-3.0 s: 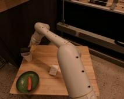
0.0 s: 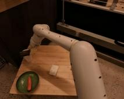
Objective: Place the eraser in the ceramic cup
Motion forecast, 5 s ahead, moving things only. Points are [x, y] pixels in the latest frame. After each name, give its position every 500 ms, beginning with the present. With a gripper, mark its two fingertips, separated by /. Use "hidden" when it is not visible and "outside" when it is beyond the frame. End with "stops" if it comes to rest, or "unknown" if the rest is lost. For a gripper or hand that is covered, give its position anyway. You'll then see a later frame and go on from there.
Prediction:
black eraser: [25, 53] [25, 52] [26, 51] [27, 50] [28, 49] [27, 50] [27, 51] [26, 53] [25, 54] [26, 52] [27, 47]
robot's right gripper: [29, 52]/[29, 51] [29, 52]/[29, 52] [29, 50]/[29, 49] [30, 47]/[30, 46] [31, 48]/[31, 47] [30, 50]/[30, 49] [31, 50]/[31, 50] [31, 51]/[30, 51] [30, 52]/[30, 51] [30, 50]/[30, 50] [31, 45]/[31, 45]

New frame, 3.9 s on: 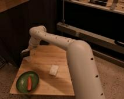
black eraser: [25, 54] [26, 53] [27, 47] [27, 47] [26, 48] [26, 48] [26, 48] [26, 49] [26, 49] [26, 50] [26, 50]
robot's right gripper: [29, 52]/[29, 51] [30, 52]/[30, 51] [31, 46]/[31, 45] [31, 45]/[31, 44] [31, 45]/[31, 44] [31, 47]/[30, 43] [31, 48]/[30, 44] [31, 48]/[30, 44] [30, 48]/[30, 46] [30, 48]/[30, 47] [30, 49]/[30, 47]

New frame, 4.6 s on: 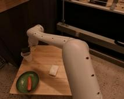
black eraser: [26, 50] [26, 51] [25, 51] [25, 52] [25, 53] [25, 53] [25, 53] [25, 51] stops
robot's right gripper: [30, 48]/[30, 47] [30, 49]/[30, 48] [30, 50]/[29, 48] [29, 50]/[29, 49] [29, 51]/[29, 49] [29, 52]/[28, 50] [28, 52]/[28, 51] [29, 49]/[29, 48] [31, 49]/[30, 48] [30, 48]/[30, 46] [30, 48]/[29, 47]

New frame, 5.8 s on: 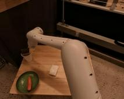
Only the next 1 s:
robot's right gripper: [29, 49]/[29, 48] [29, 52]/[28, 45] [30, 54]/[28, 43]

